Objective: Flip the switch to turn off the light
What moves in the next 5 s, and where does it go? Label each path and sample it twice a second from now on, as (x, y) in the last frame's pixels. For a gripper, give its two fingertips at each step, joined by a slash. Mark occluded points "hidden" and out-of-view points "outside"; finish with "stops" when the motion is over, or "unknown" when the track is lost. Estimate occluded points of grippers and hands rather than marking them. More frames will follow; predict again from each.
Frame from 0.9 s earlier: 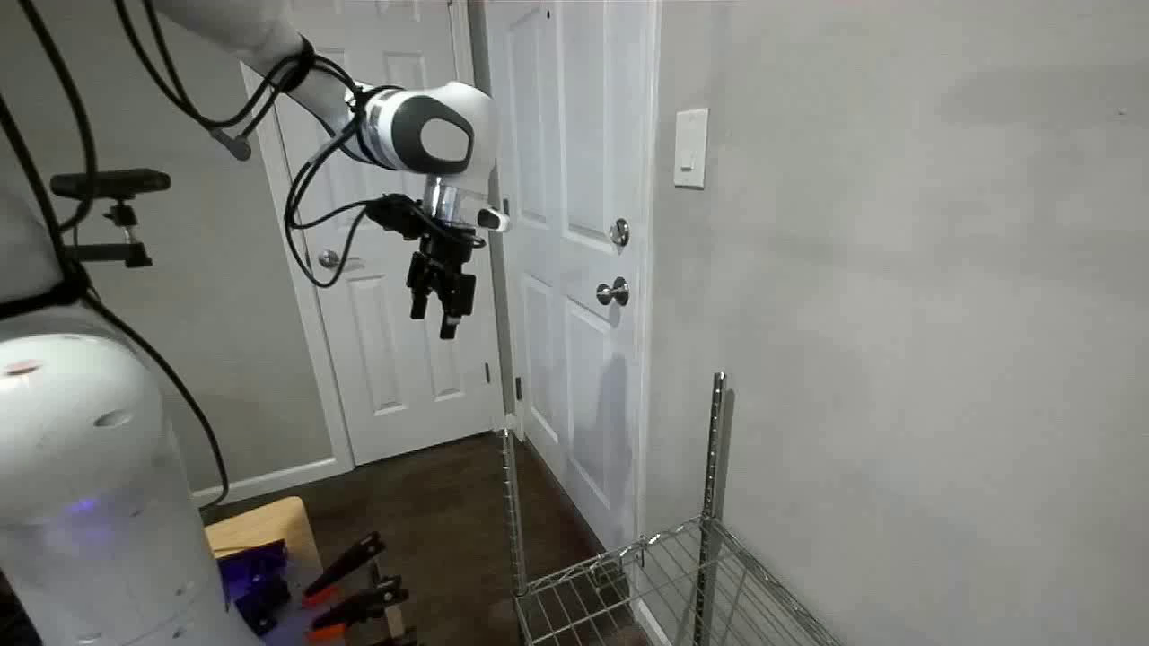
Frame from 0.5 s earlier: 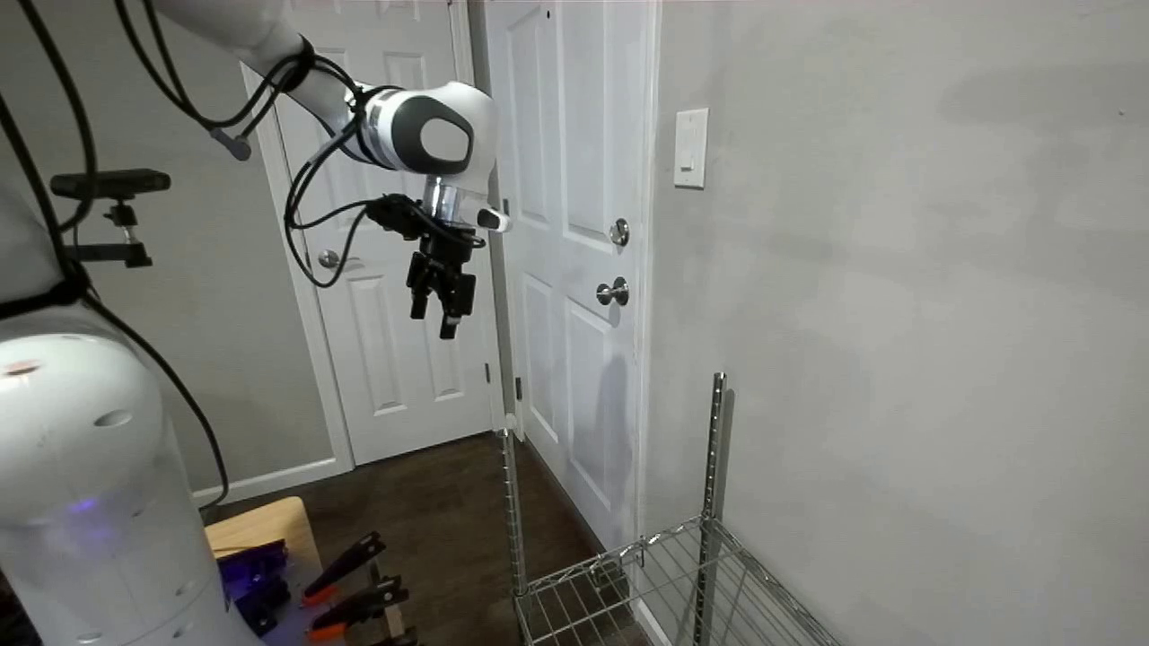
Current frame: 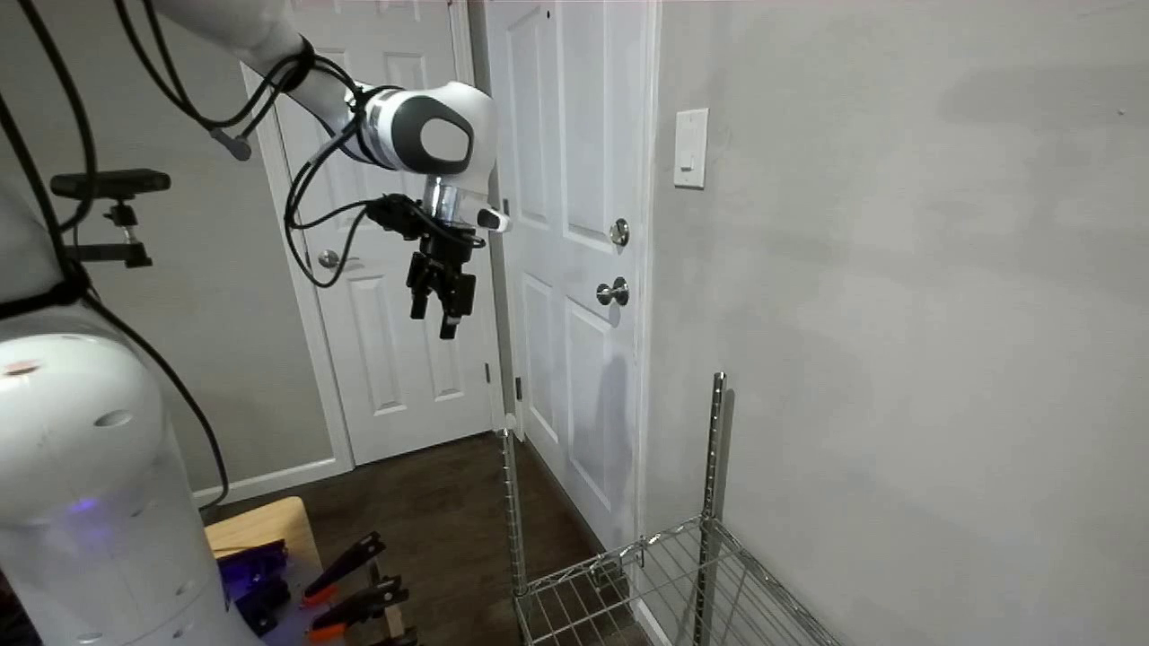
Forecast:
gripper: (446, 339)/(420, 321) (446, 339)/(420, 321) (464, 333)/(446, 322) (526, 299)/(523, 297) (565, 271)/(563, 270) (601, 231)/(600, 230) (599, 229)/(598, 228) (625, 196)/(624, 196) (627, 183)/(626, 182) (634, 171)/(634, 170) (648, 182)/(648, 182)

